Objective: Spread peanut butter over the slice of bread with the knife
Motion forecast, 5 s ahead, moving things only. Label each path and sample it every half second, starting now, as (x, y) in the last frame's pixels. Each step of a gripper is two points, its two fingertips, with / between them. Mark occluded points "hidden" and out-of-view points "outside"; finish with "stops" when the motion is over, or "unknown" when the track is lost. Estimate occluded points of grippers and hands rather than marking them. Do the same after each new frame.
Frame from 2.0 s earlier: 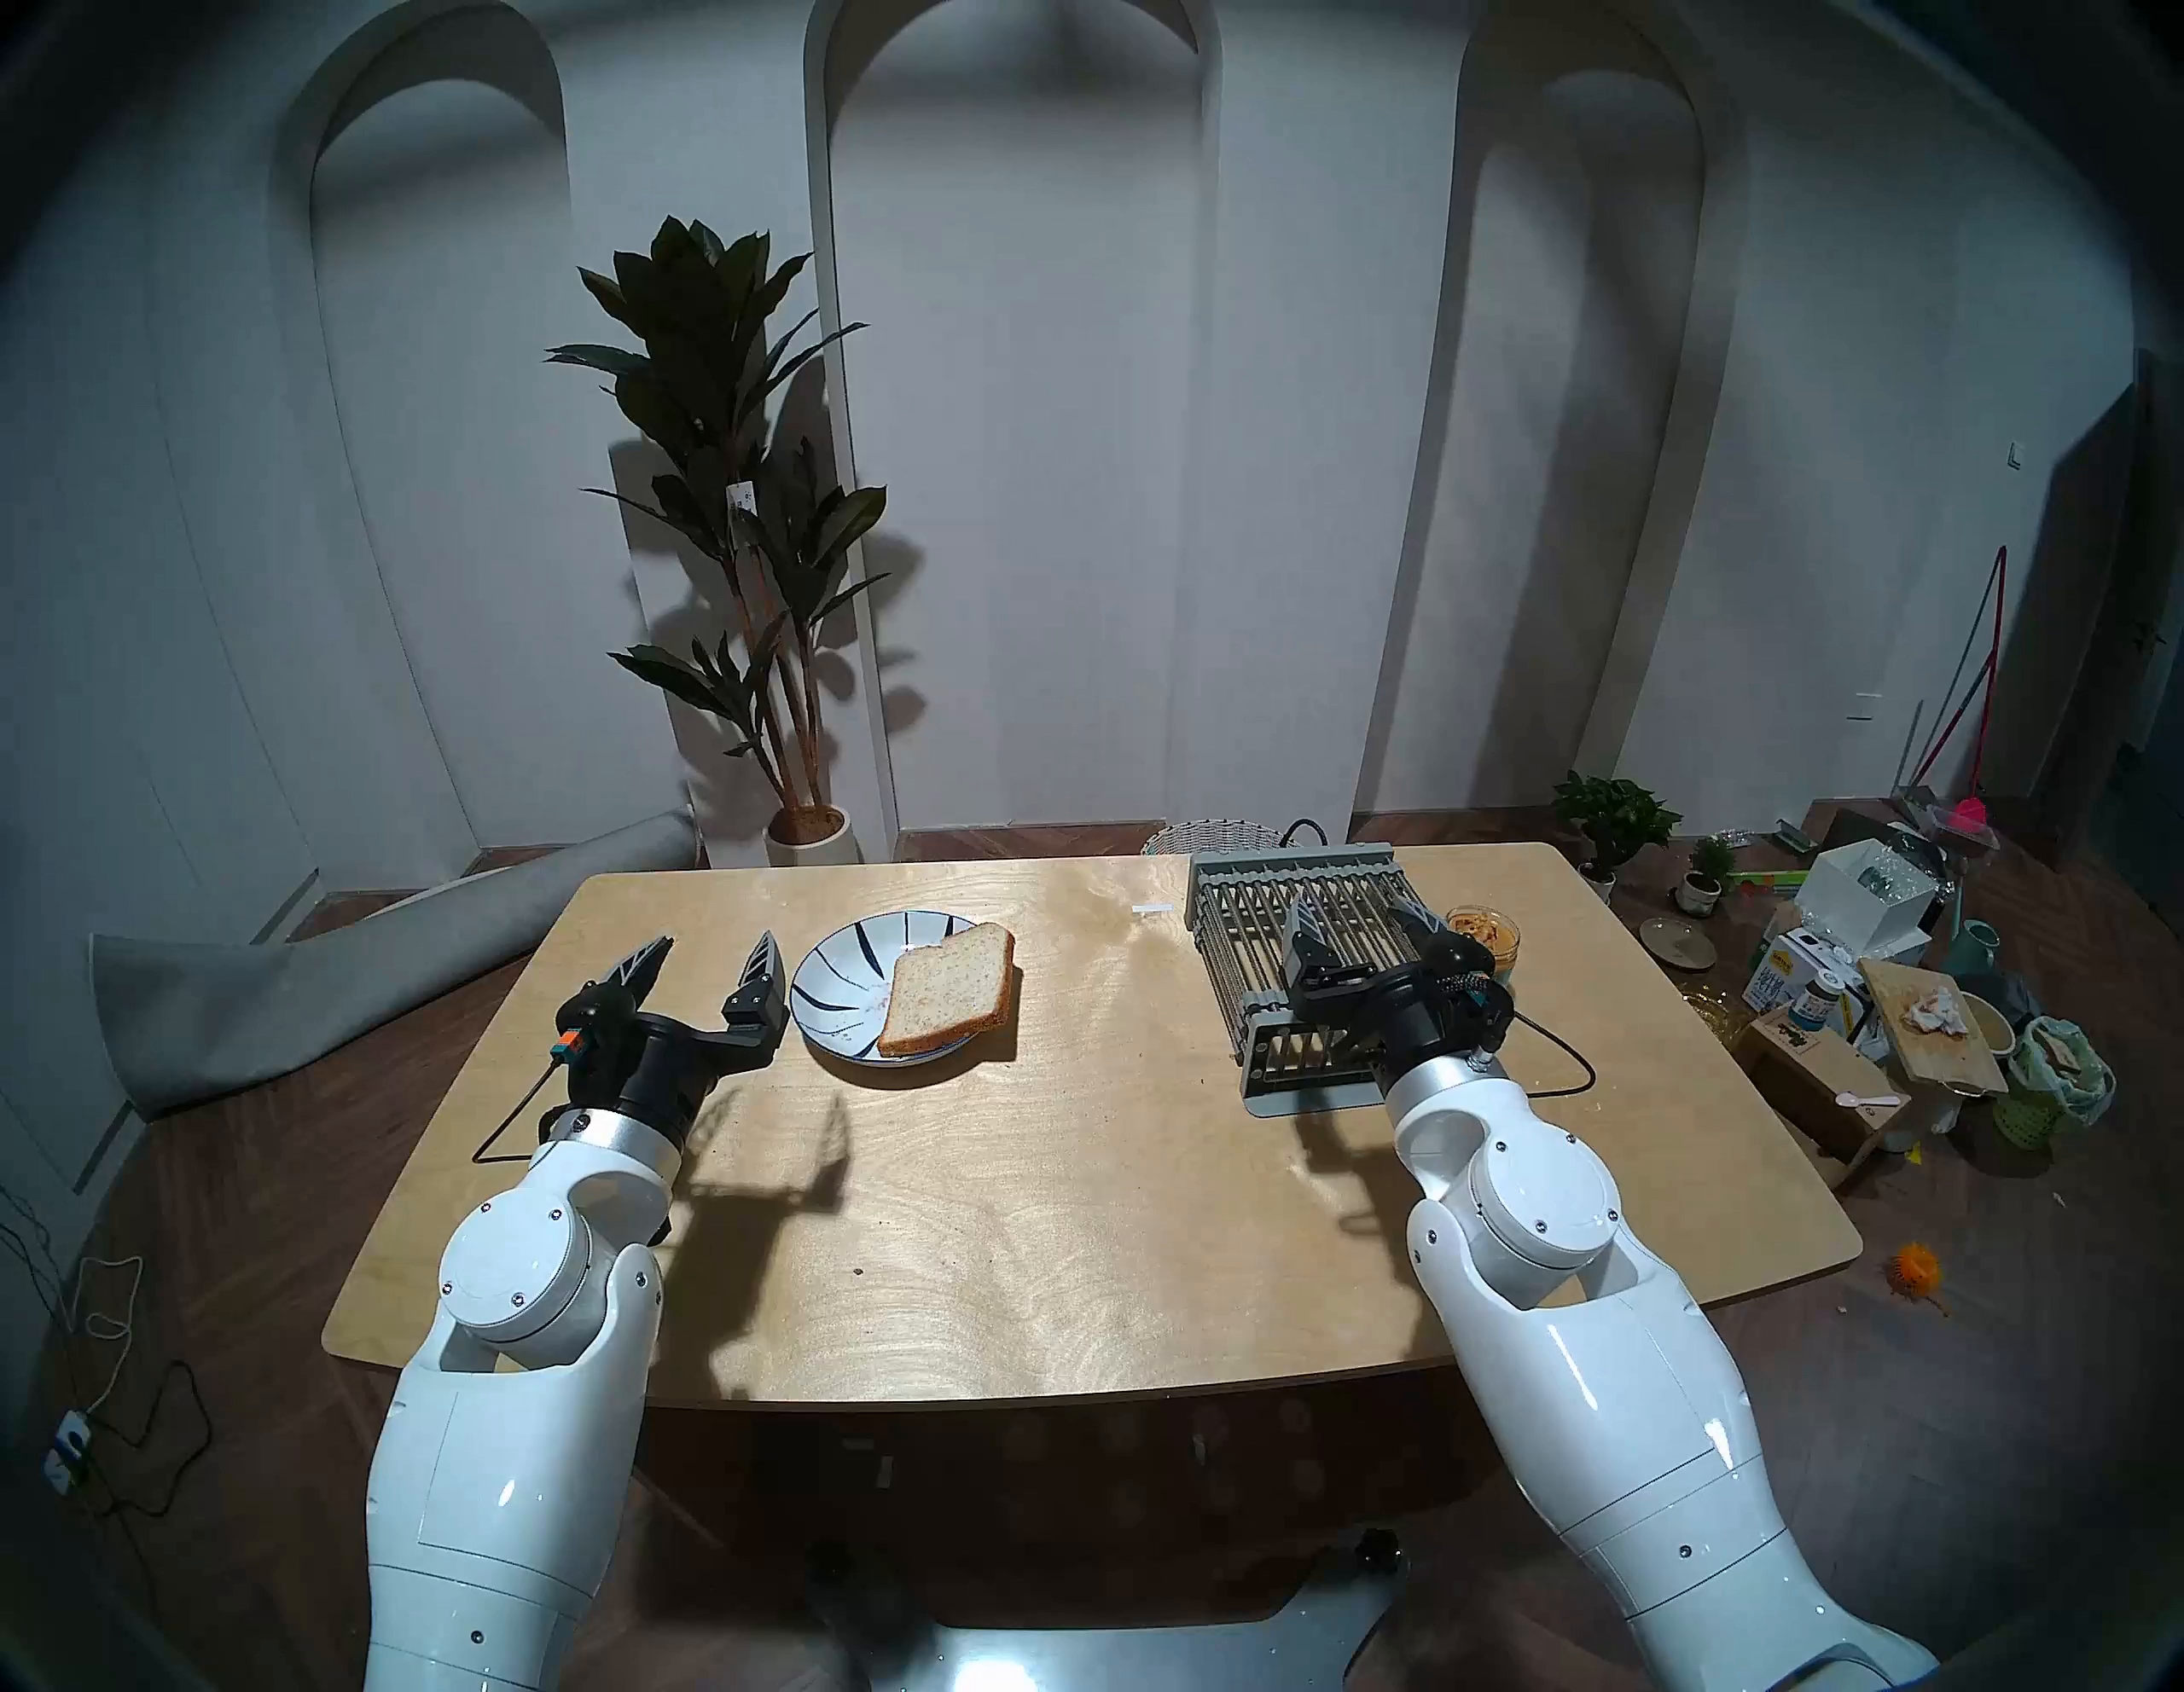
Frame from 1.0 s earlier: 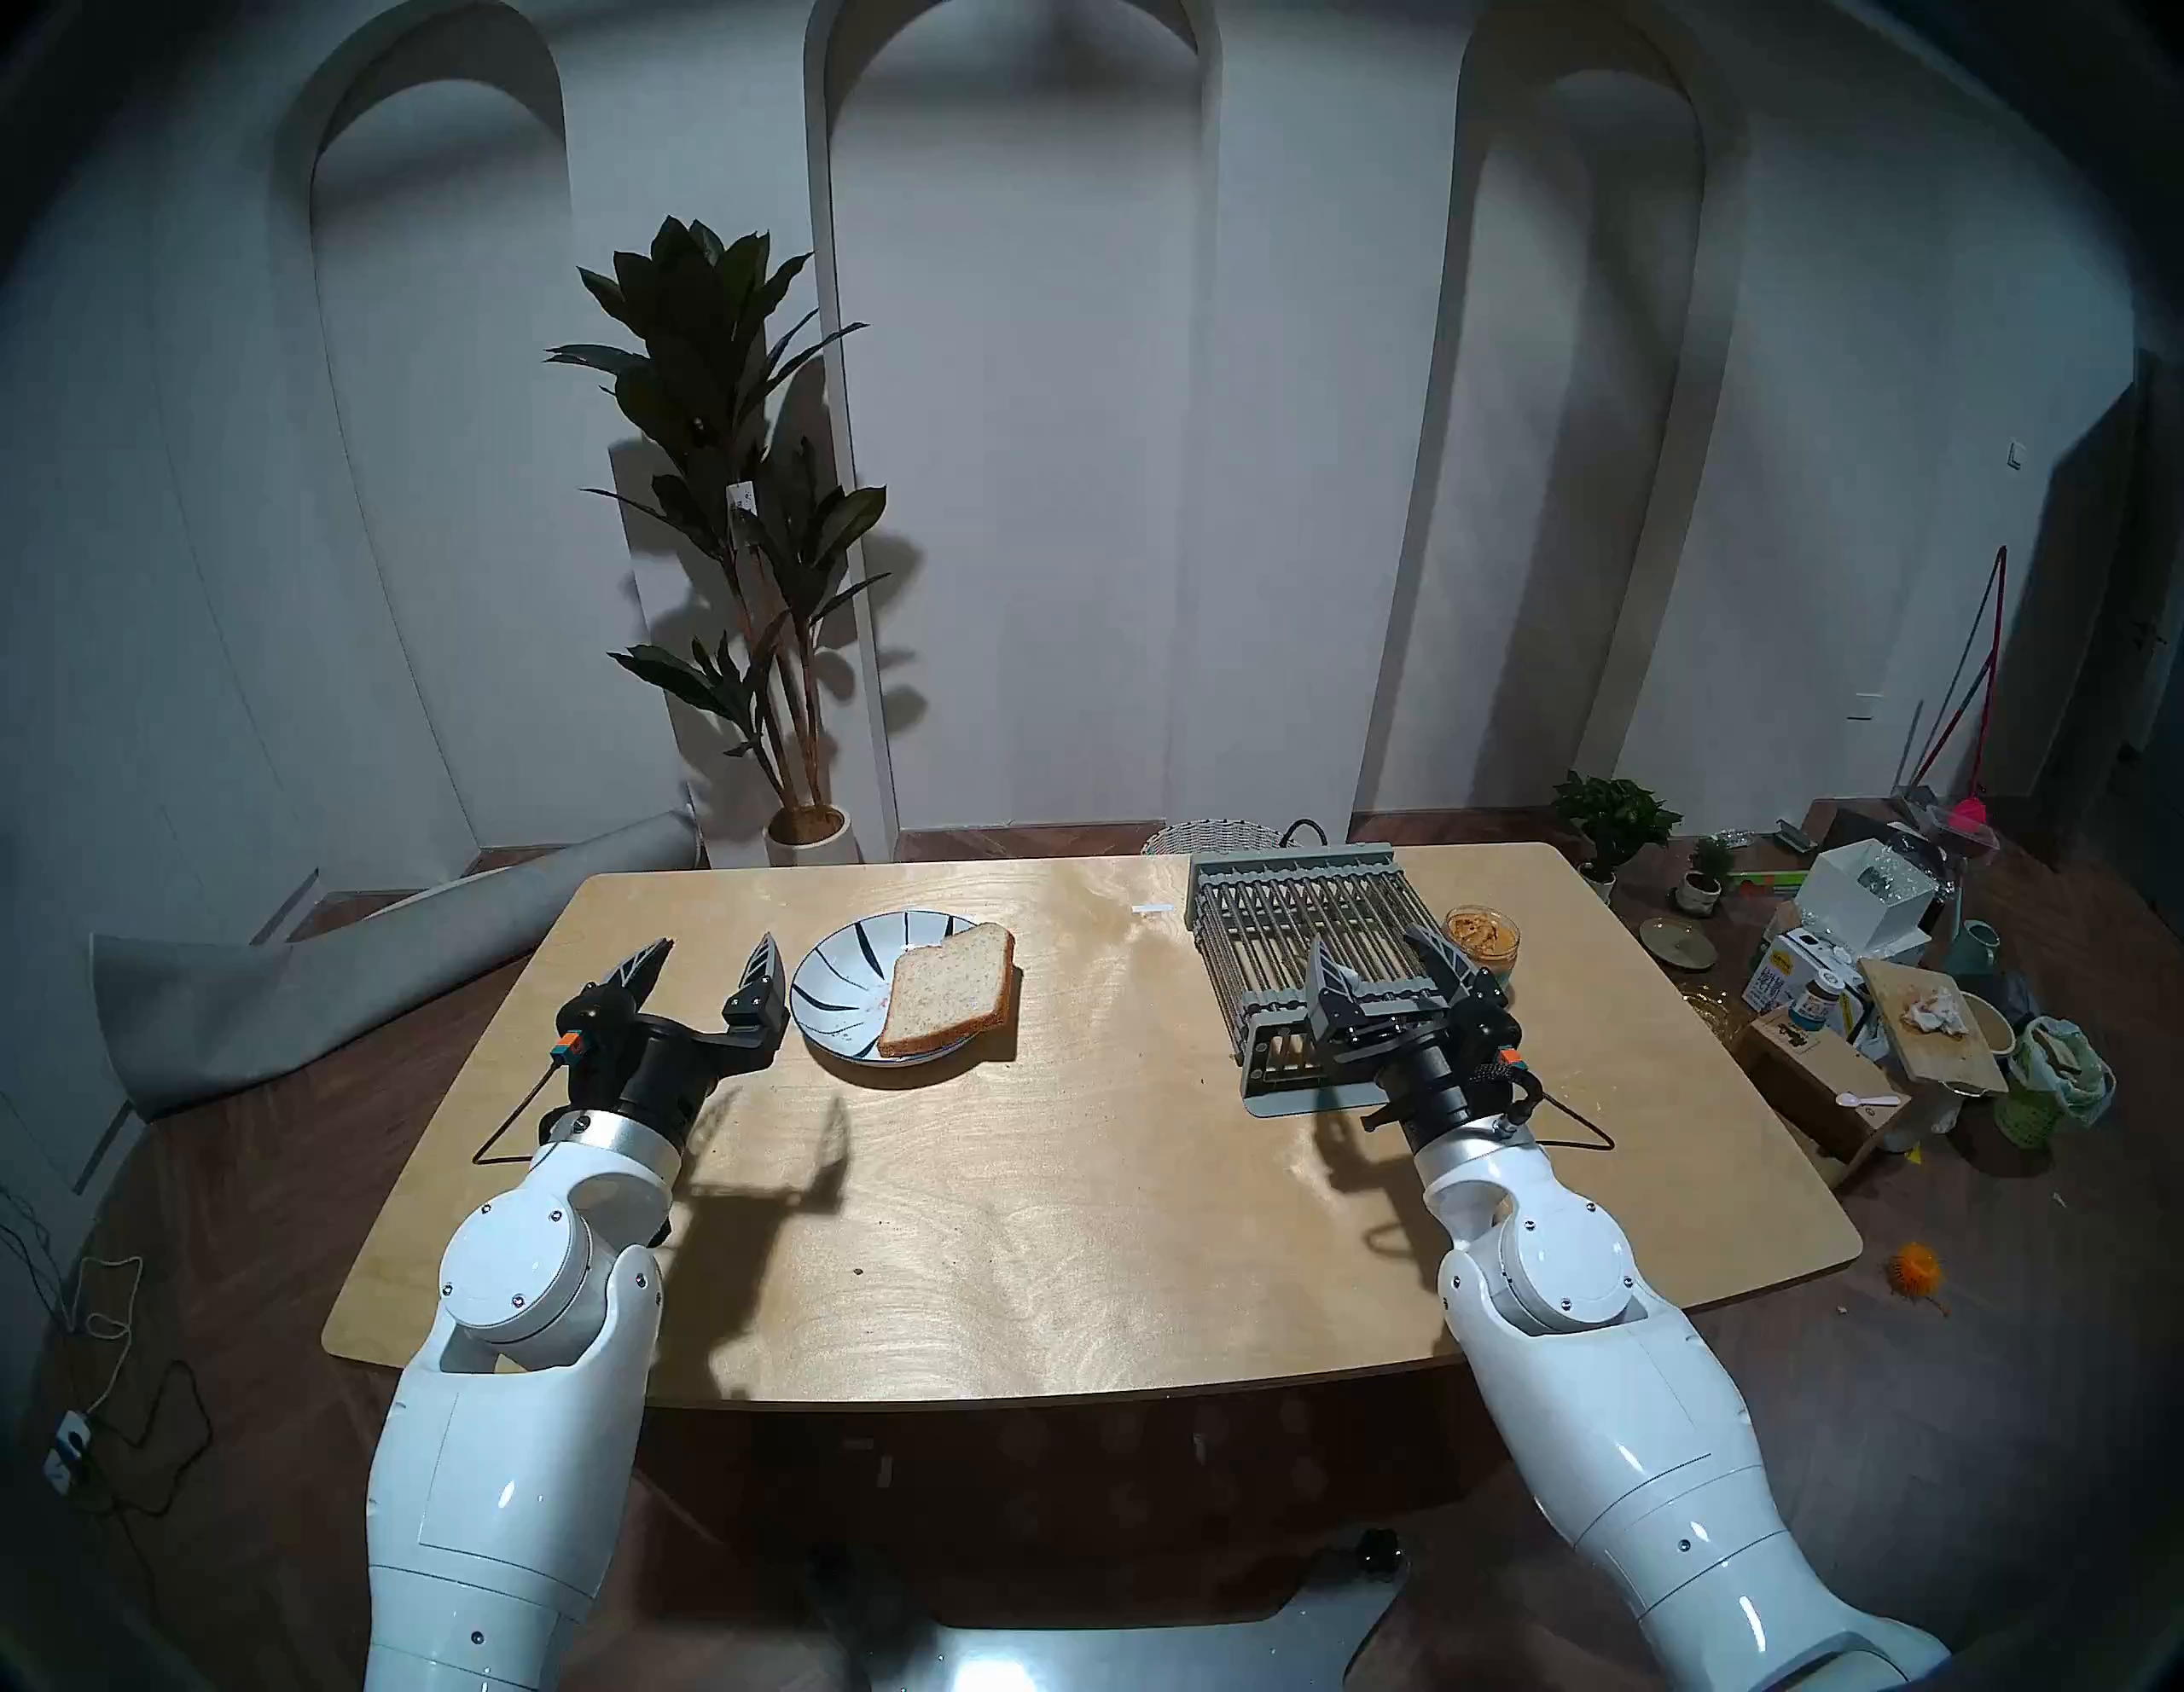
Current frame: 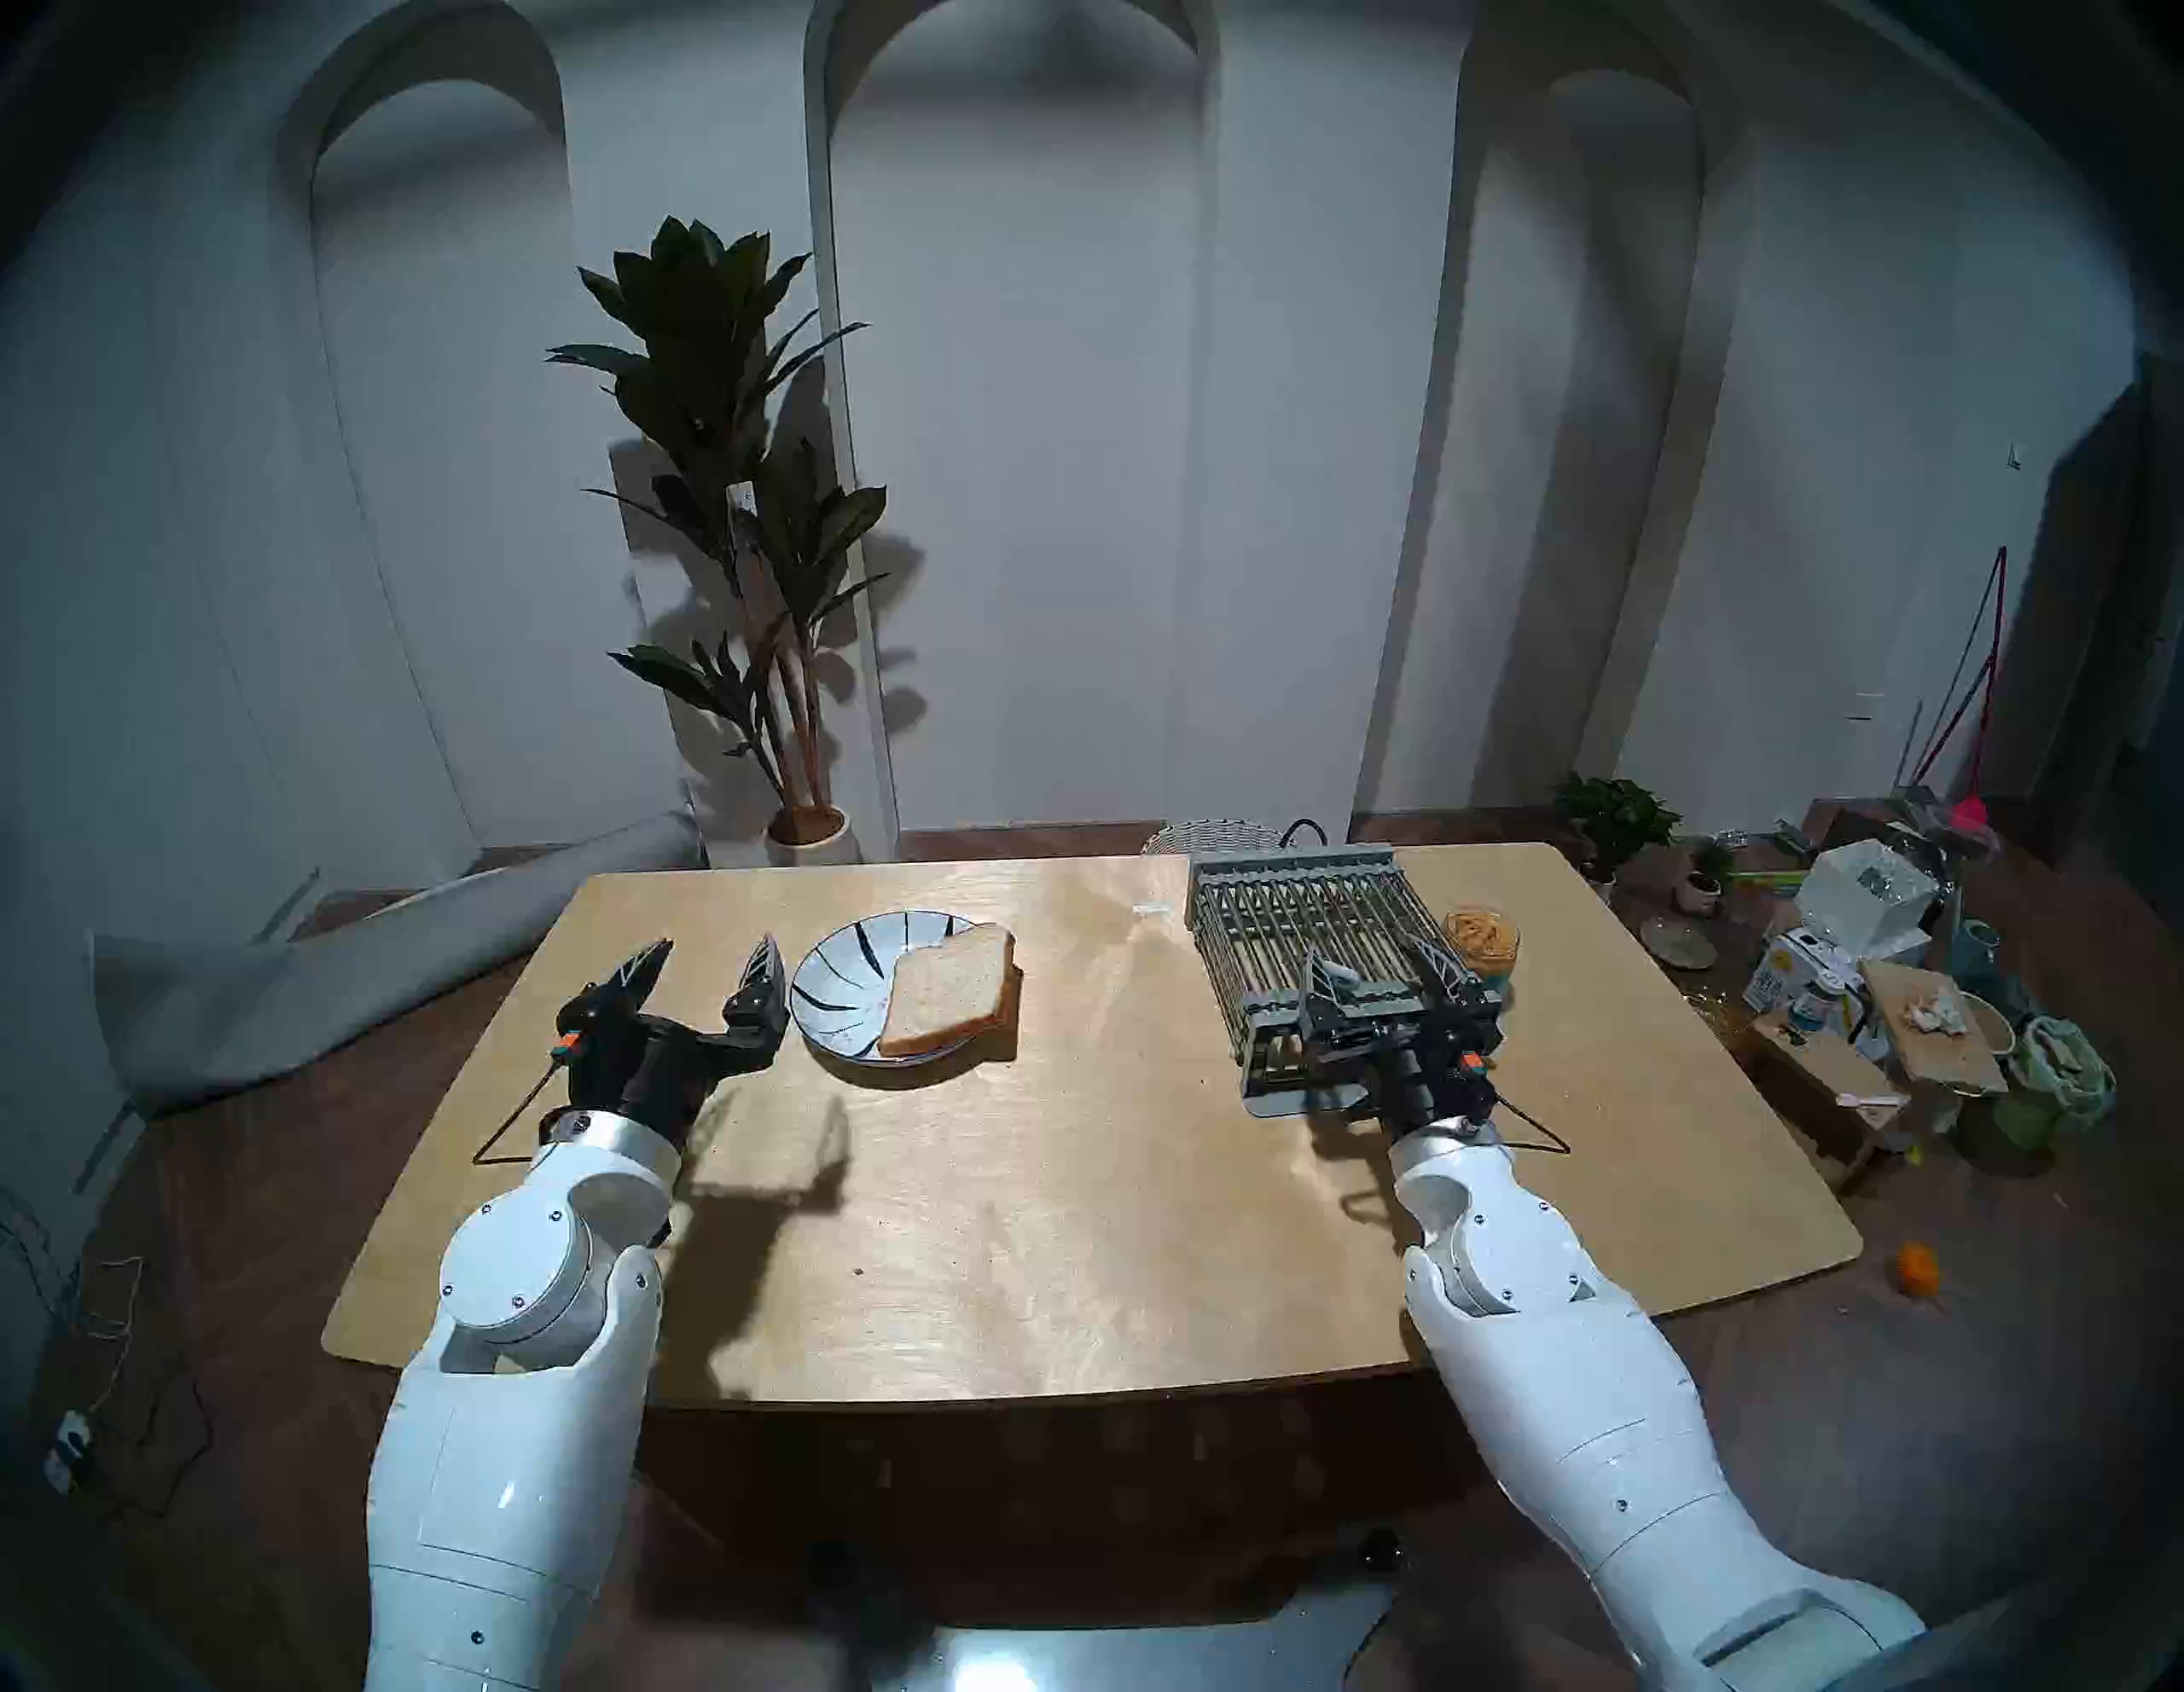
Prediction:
knife with light blue handle: (1327, 993) (1327, 993) (1327, 993) (1327, 992) (1325, 982) (1328, 945) (1332, 909) (1334, 887) hidden hidden hidden
robot's right gripper: (1404, 932)/(1315, 938) (1401, 937)/(1313, 942) (1390, 935)/(1307, 941) (1372, 934)/(1311, 939) (1362, 934)/(1327, 936) (1346, 936)/(1344, 936) (1358, 892)/(1355, 892) (1381, 812)/(1378, 812) (1443, 735)/(1440, 734) (1456, 710)/(1452, 709) (1442, 724)/(1439, 723)

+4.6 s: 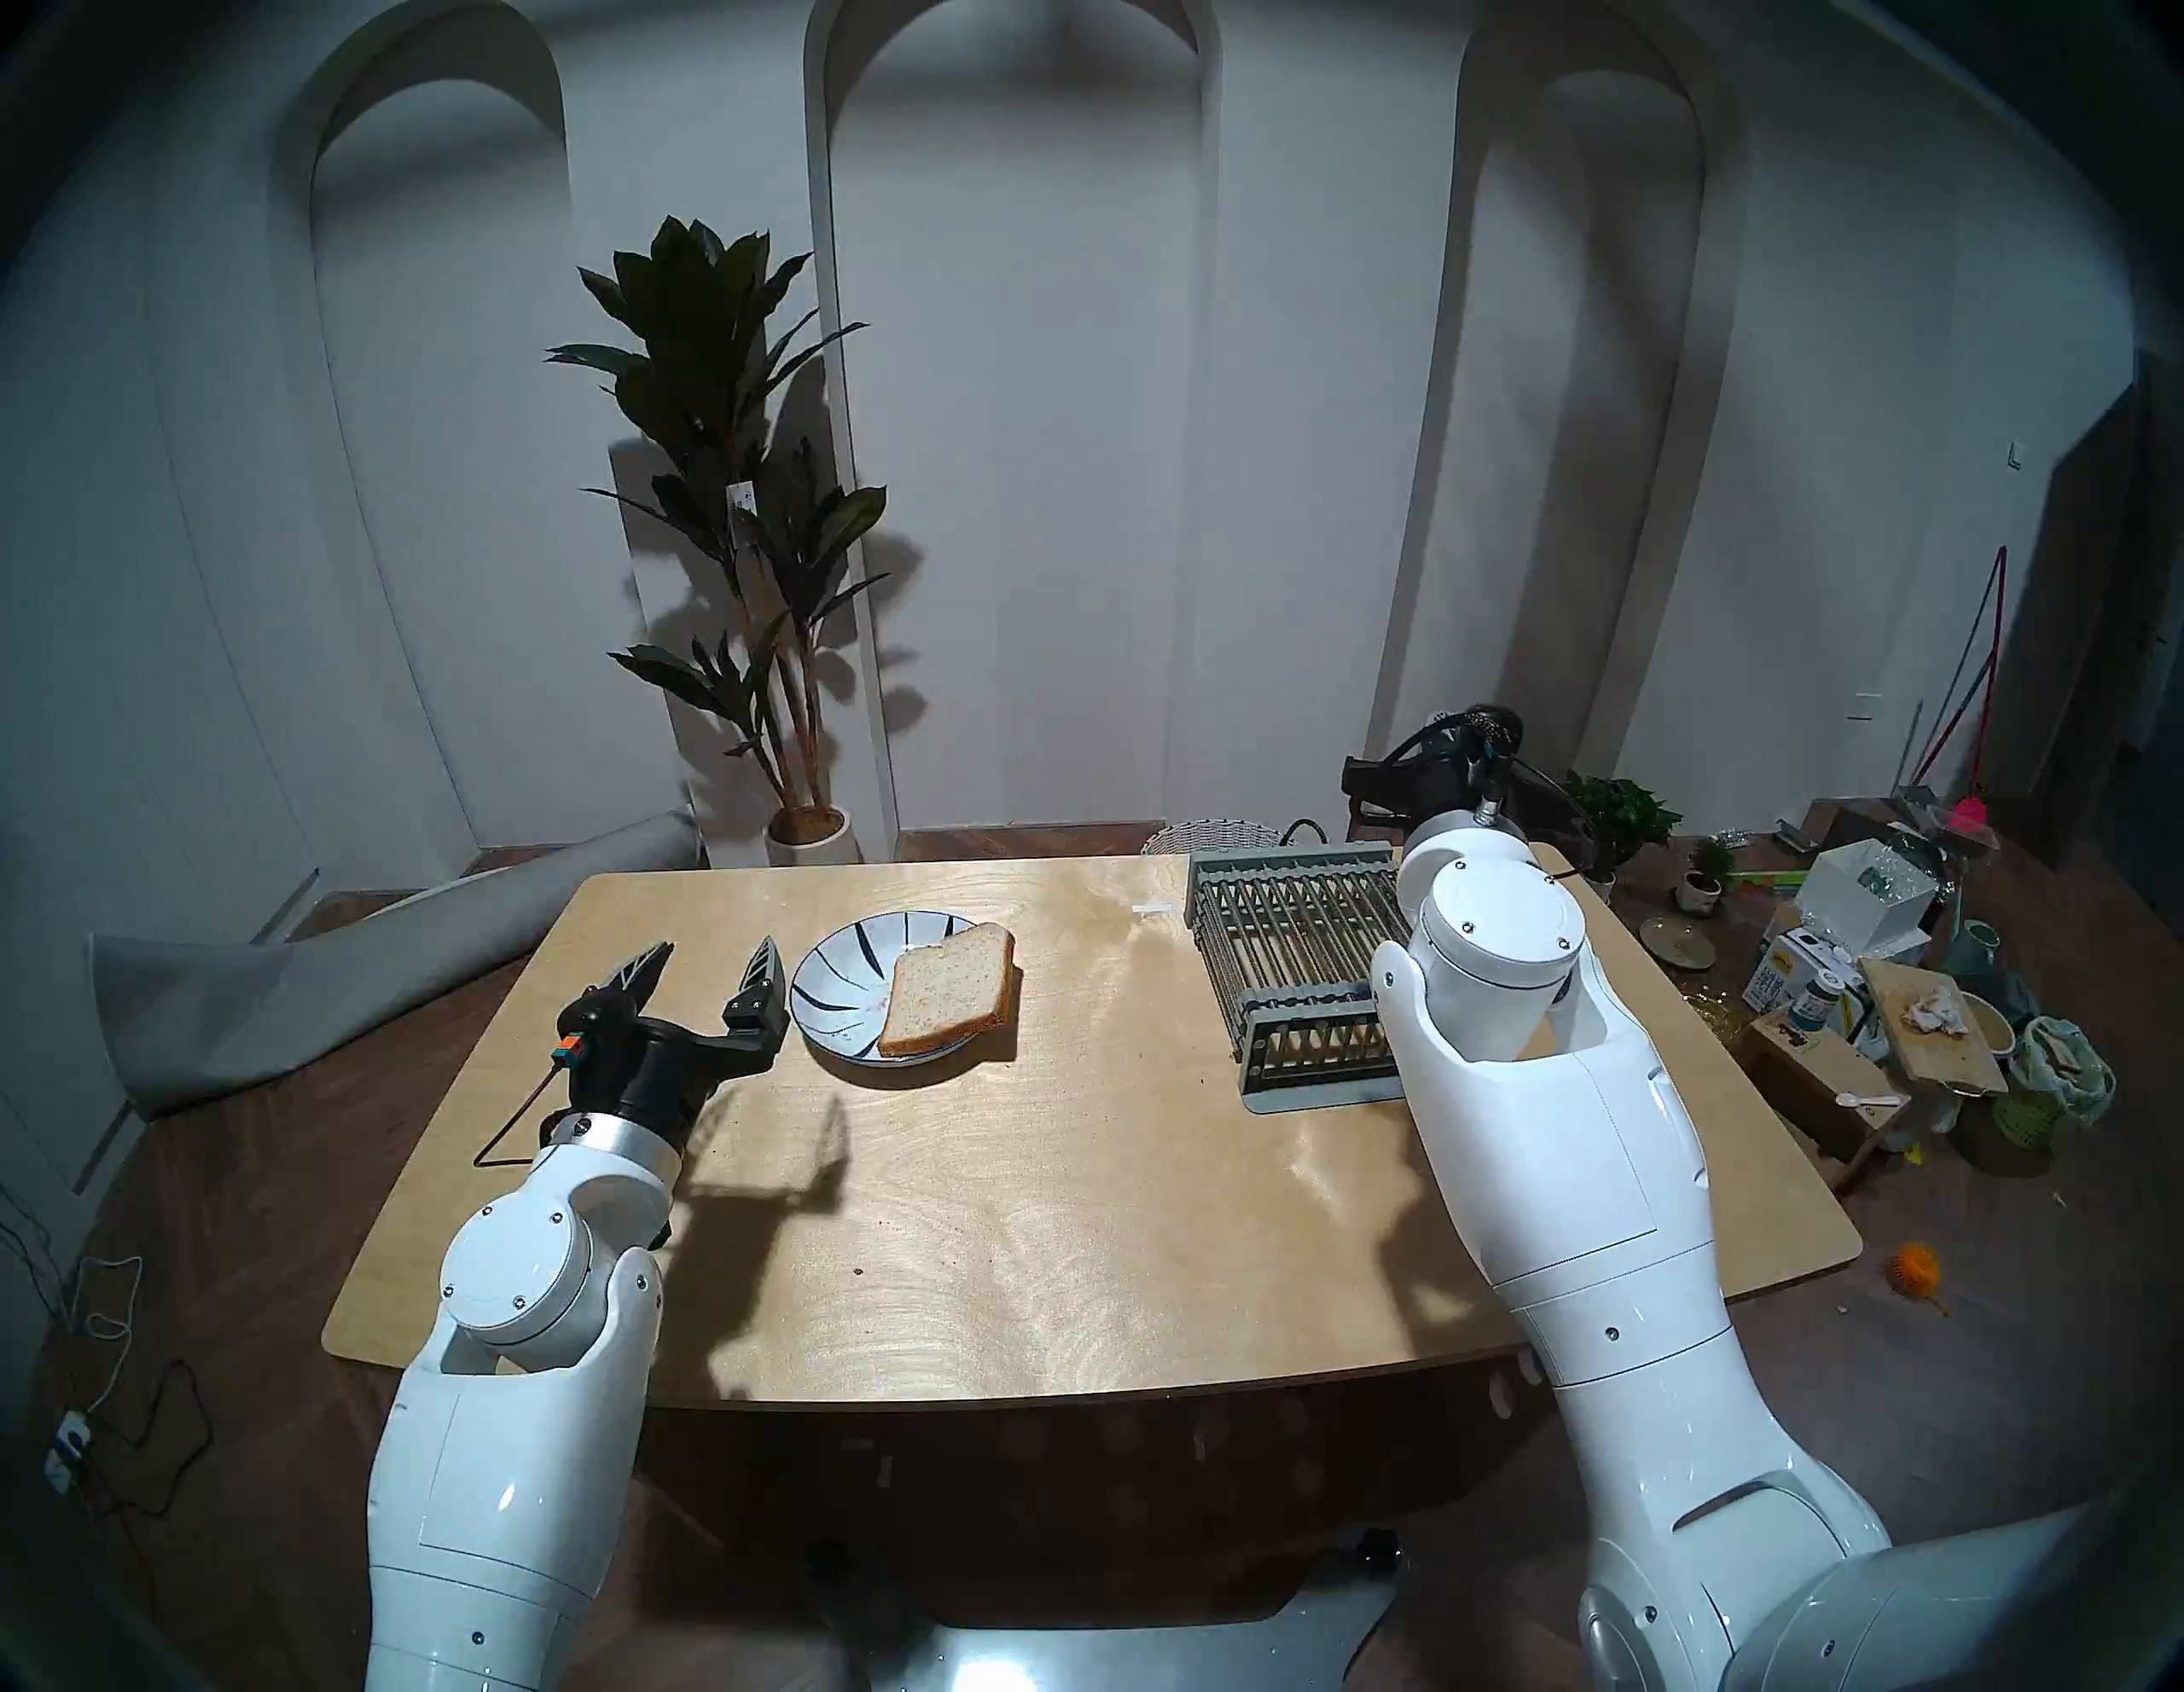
robot's right gripper: (1450, 711)/(1447, 710) (1444, 726)/(1440, 726) (1461, 759)/(1457, 759) (1478, 730)/(1474, 731) (1469, 746)/(1466, 746) (1467, 774)/(1463, 775) (1453, 808)/(1450, 809) (1435, 823)/(1432, 824) (1433, 819)/(1429, 820) (1457, 810)/(1454, 811) (1465, 802)/(1462, 803)

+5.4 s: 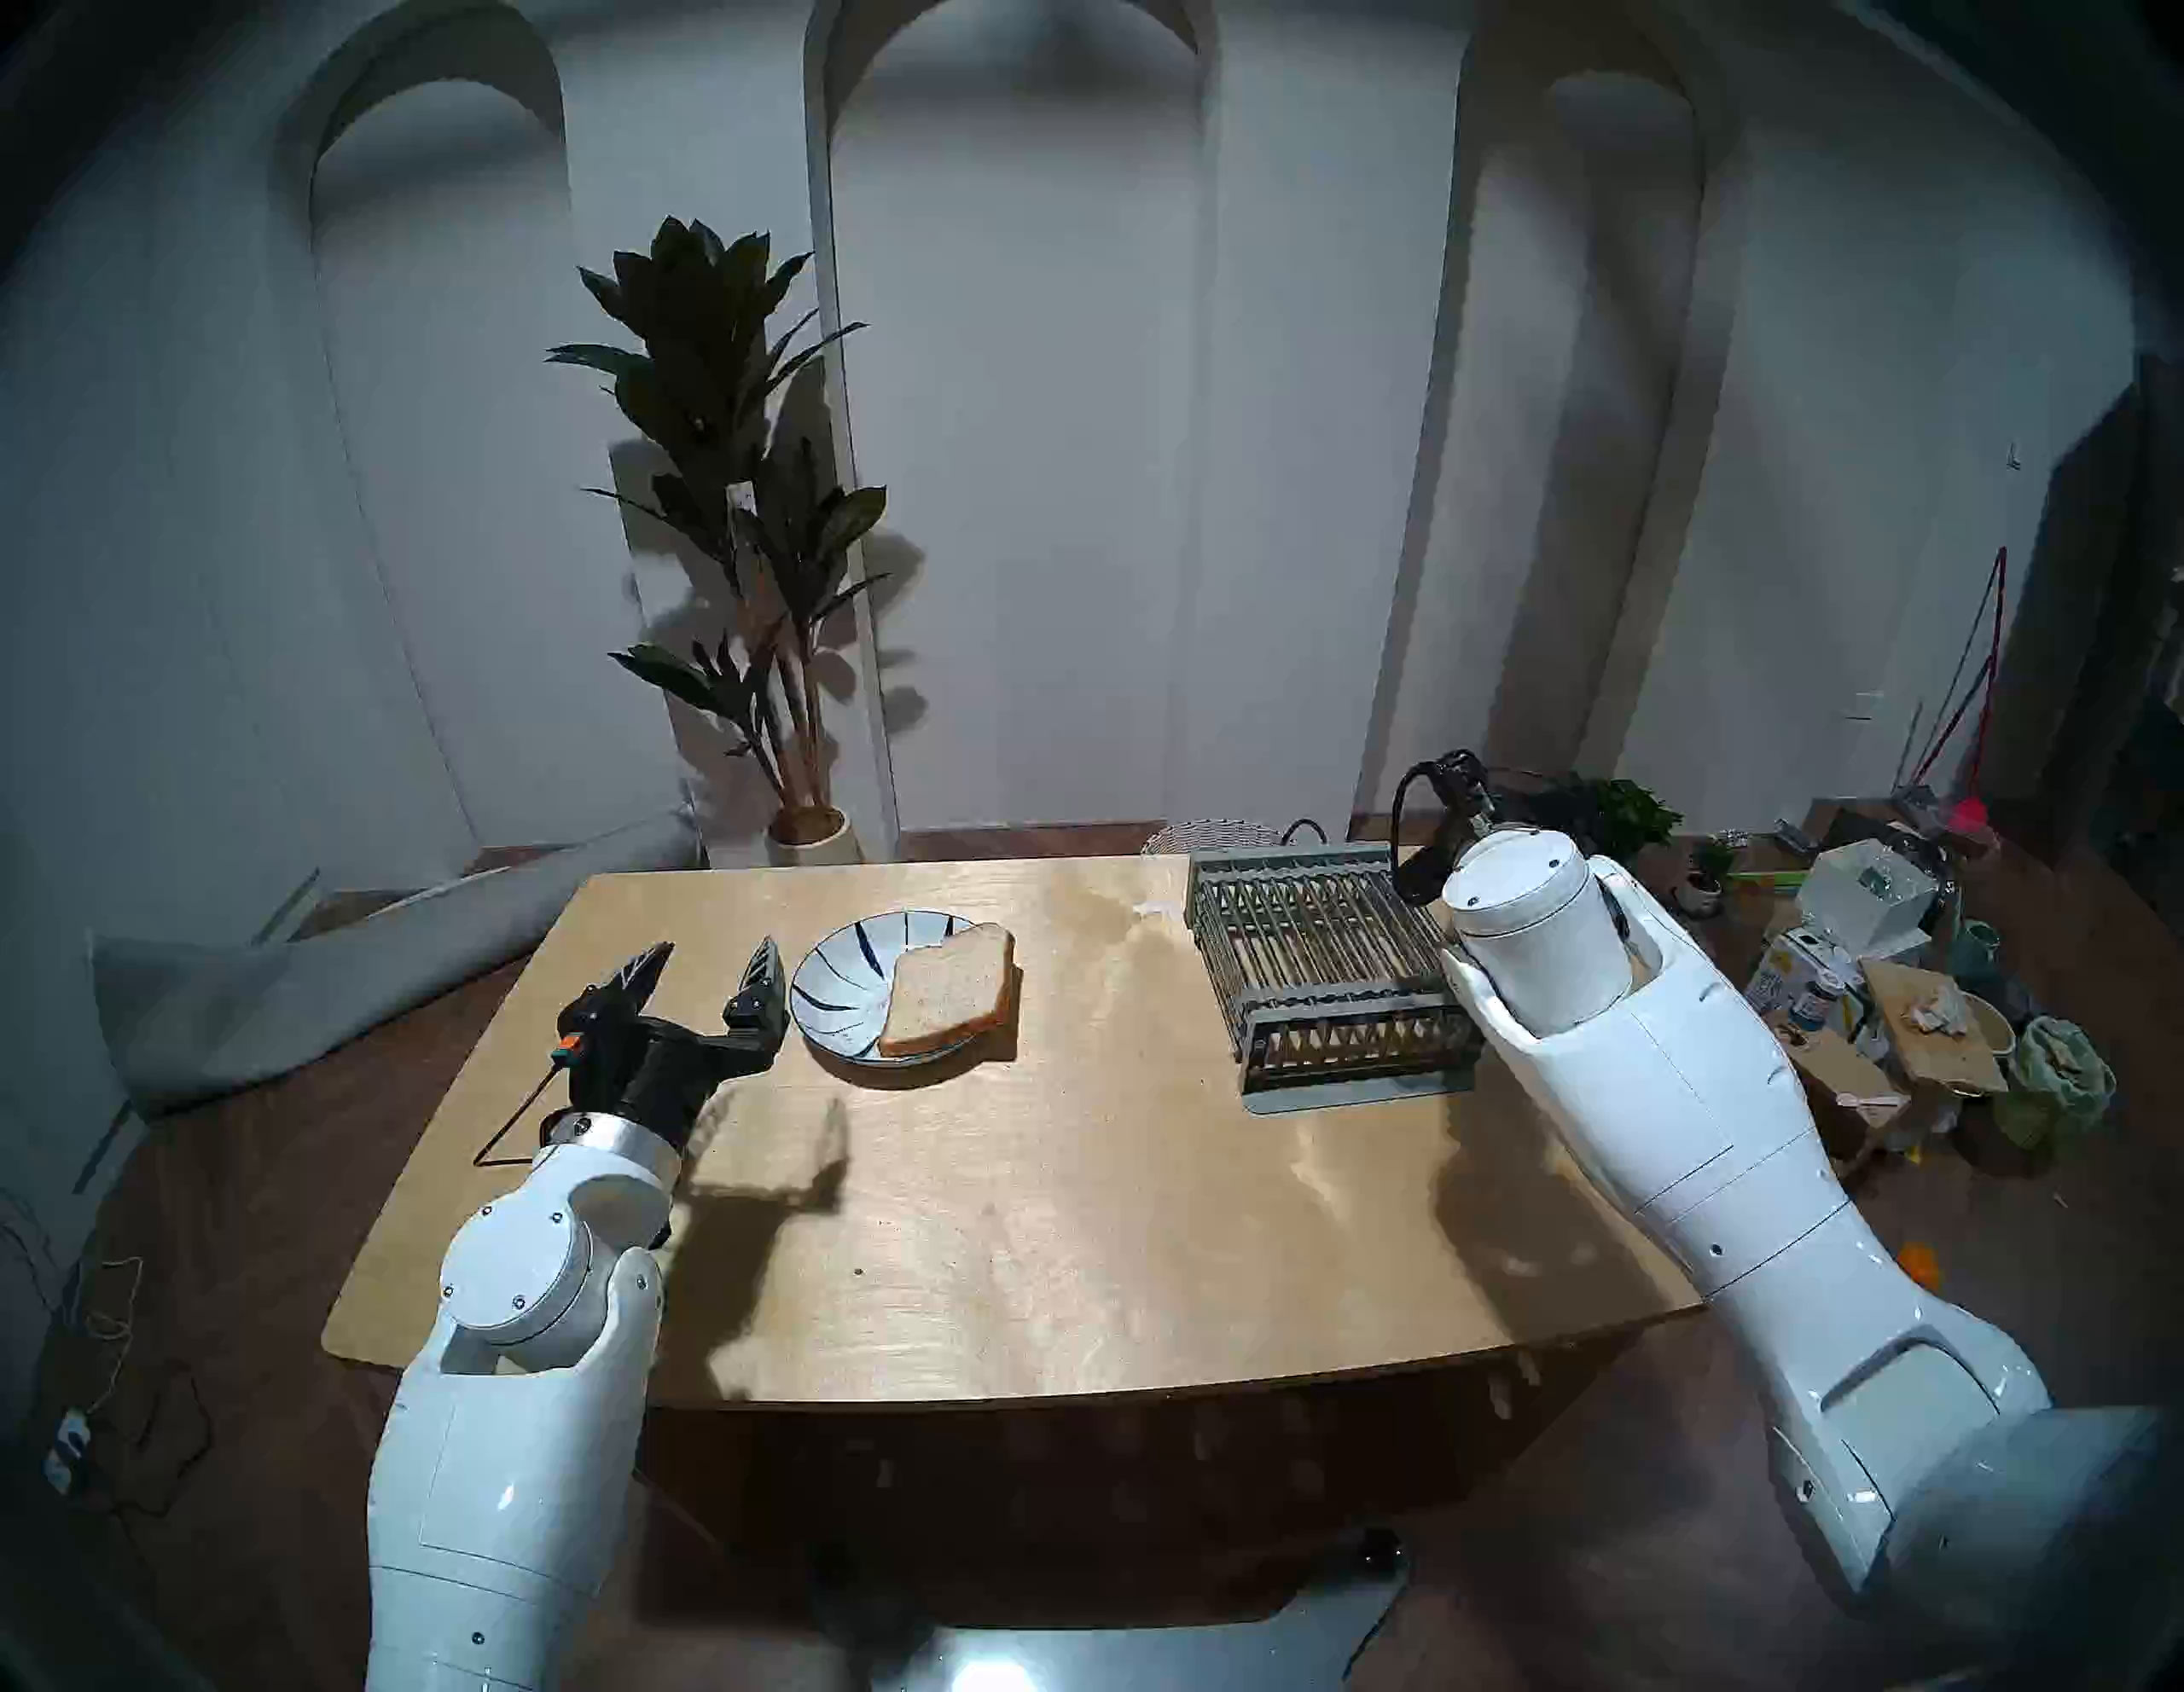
knife with light blue handle: hidden hidden hidden hidden (1241, 750) (1144, 776) (1078, 804) (1061, 834) (1044, 865) (1032, 884) (1028, 886)
robot's left gripper: (669, 937)/(767, 933) (669, 937)/(767, 933) (669, 937)/(767, 933) (669, 937)/(767, 933) (669, 938)/(767, 934) (669, 938)/(767, 934) (696, 964)/(790, 974) (693, 957)/(774, 948) (738, 1008)/(808, 988) (749, 1006)/(813, 976) (771, 1024)/(836, 992)
robot's right gripper: (1461, 791)/(1459, 792) (1474, 775)/(1471, 777) (1459, 749)/(1456, 750) (1400, 692)/(1396, 693) (1229, 618)/(1226, 618) (1161, 702)/(1159, 700) (1163, 722)/(1162, 719) (1113, 744)/(1112, 742) (1108, 808)/(1107, 806) (1094, 818)/(1093, 817) (1088, 798)/(1087, 796)

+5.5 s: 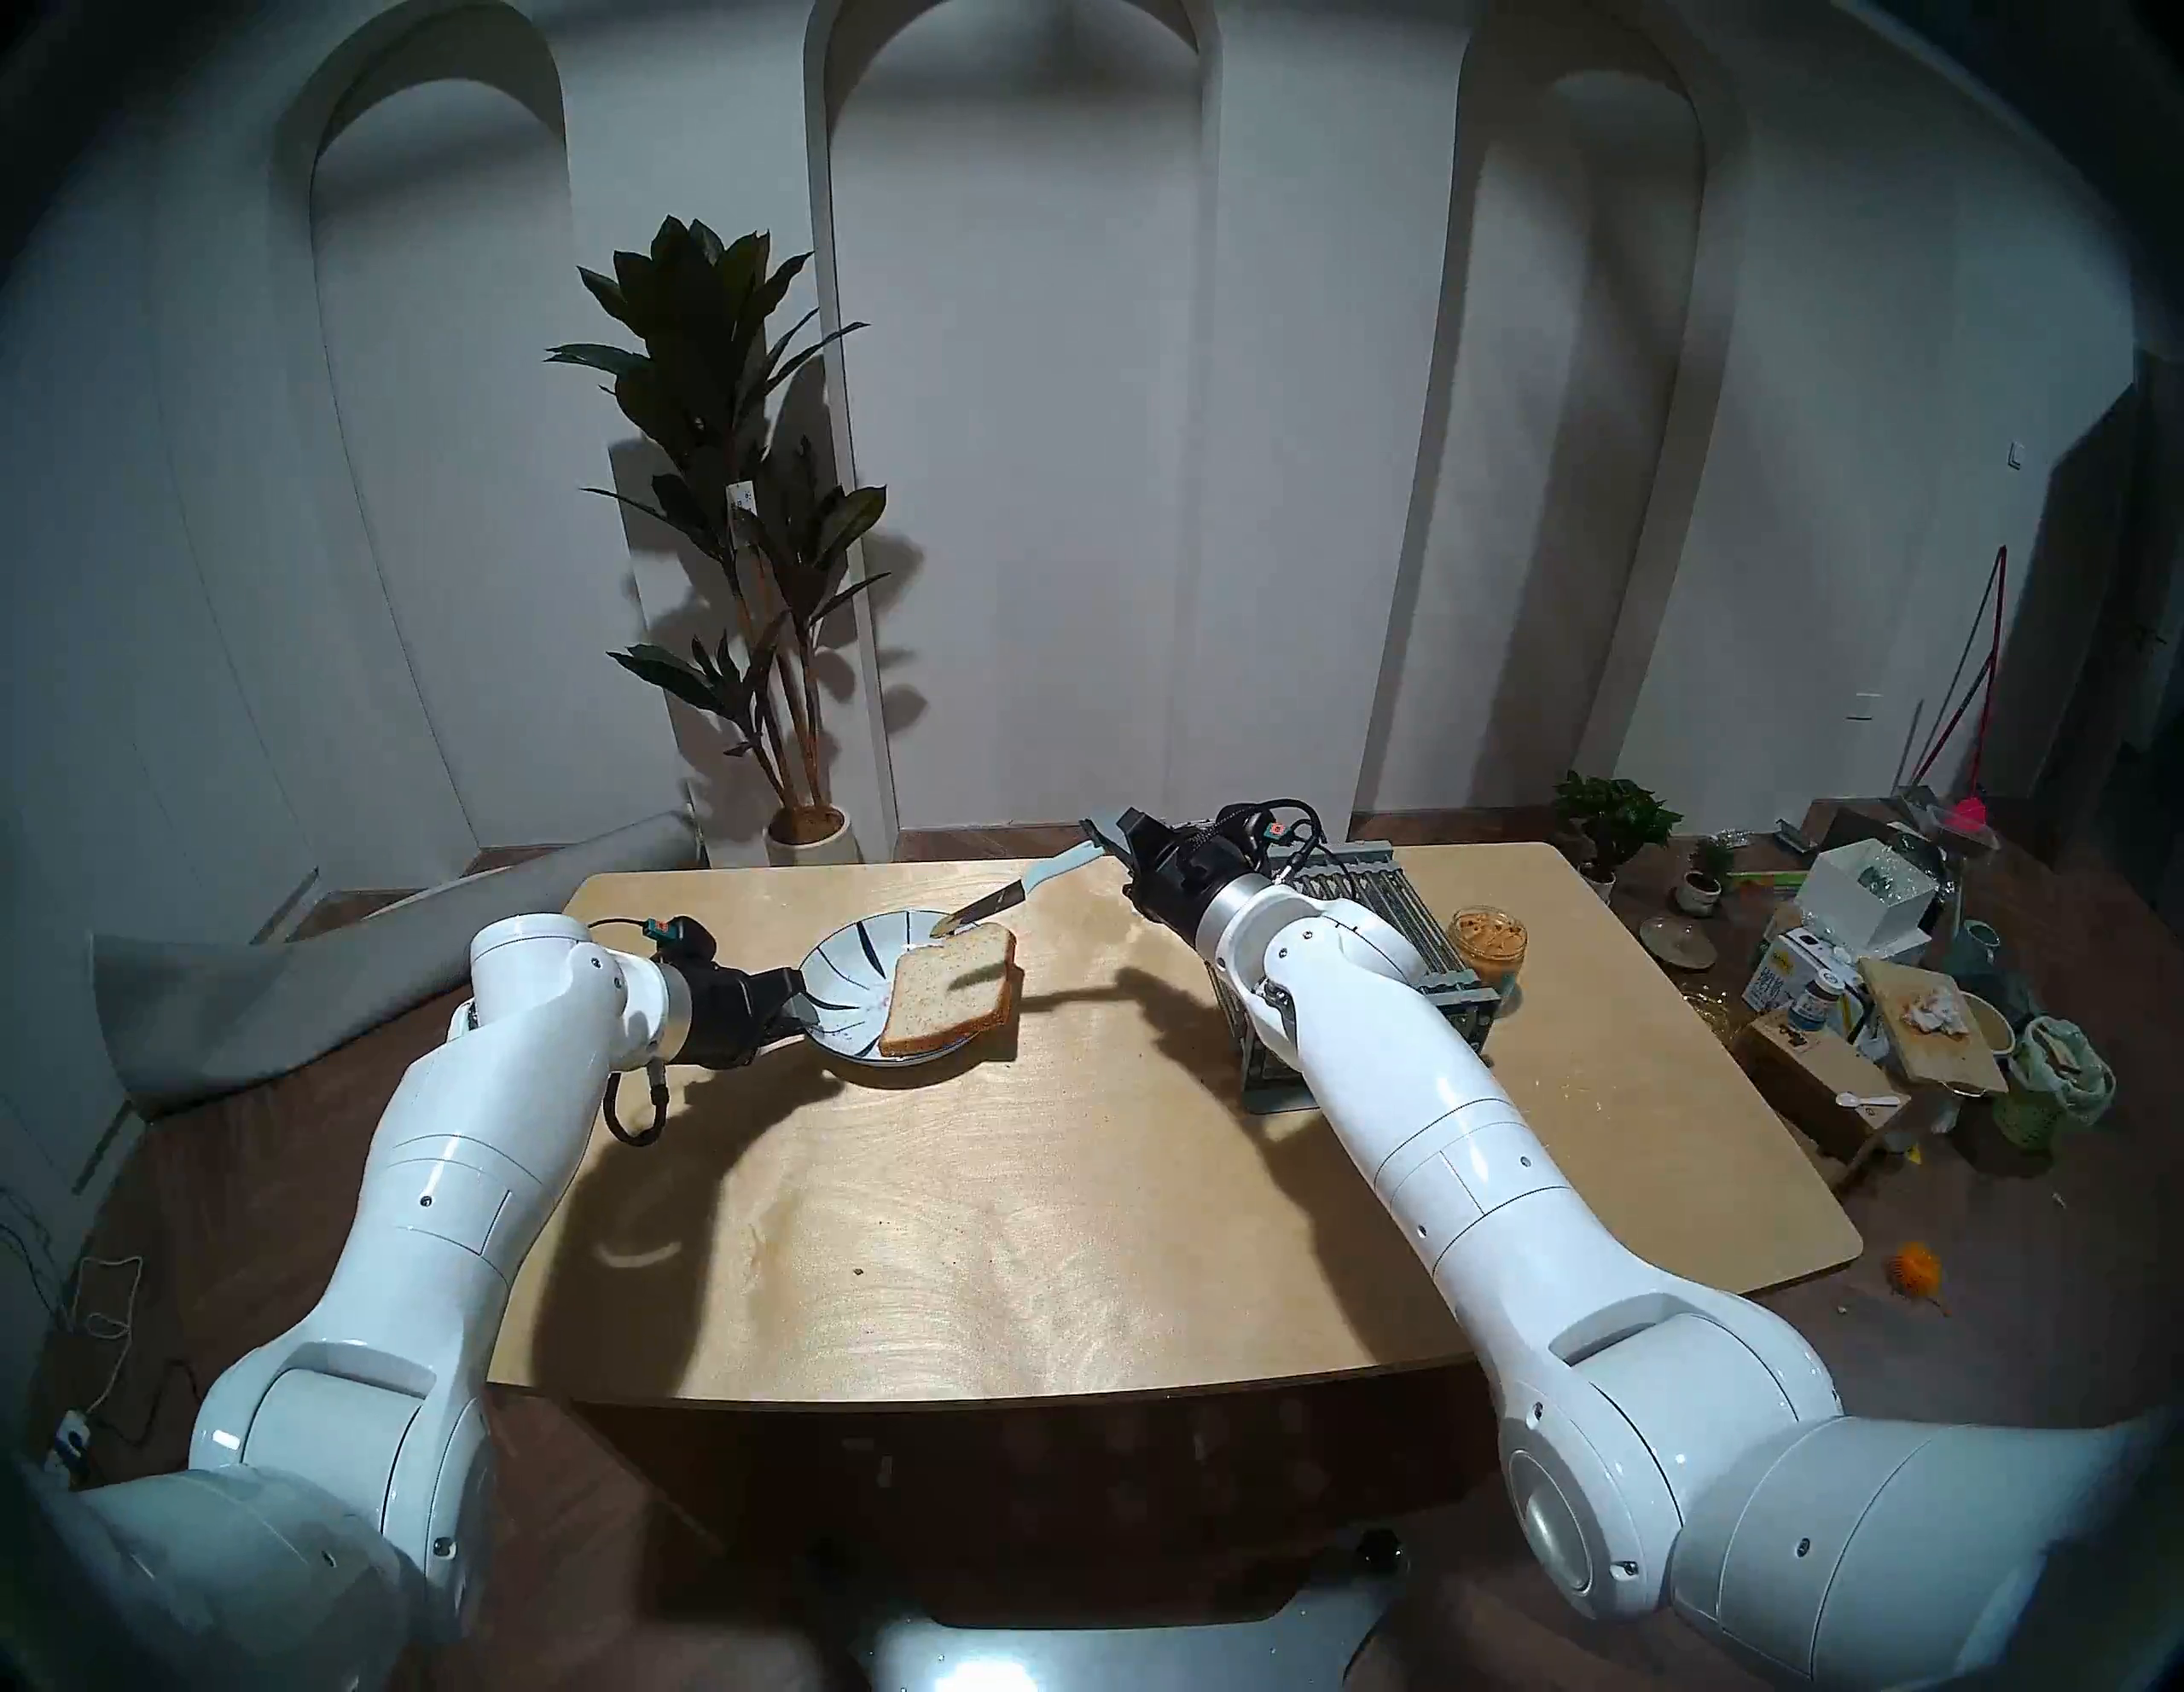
knife with light blue handle: (1024, 887) (1016, 923) (1008, 953) (996, 959) (996, 965) (1014, 965) (1005, 965) (1003, 962) (1014, 948) (1037, 925) (1052, 899)
robot's left gripper: (798, 1024)/(825, 1010) (802, 1017)/(818, 1009) (801, 1013)/(812, 1007) (803, 1010)/(807, 1008) (811, 1003)/(813, 1002) (814, 996)/(816, 995) (804, 992)/(805, 990) (783, 988)/(785, 987) (767, 987)/(769, 986) (761, 987)/(763, 986) (757, 971)/(764, 965)
robot's right gripper: (1085, 812)/(1084, 811) (1075, 858)/(1074, 857) (1059, 877)/(1058, 875) (1046, 889)/(1044, 888) (1051, 900)/(1050, 899) (1072, 904)/(1071, 903) (1073, 899)/(1071, 898) (1083, 888)/(1081, 887) (1089, 865)/(1088, 865) (1100, 847)/(1098, 846) (1109, 816)/(1108, 815)

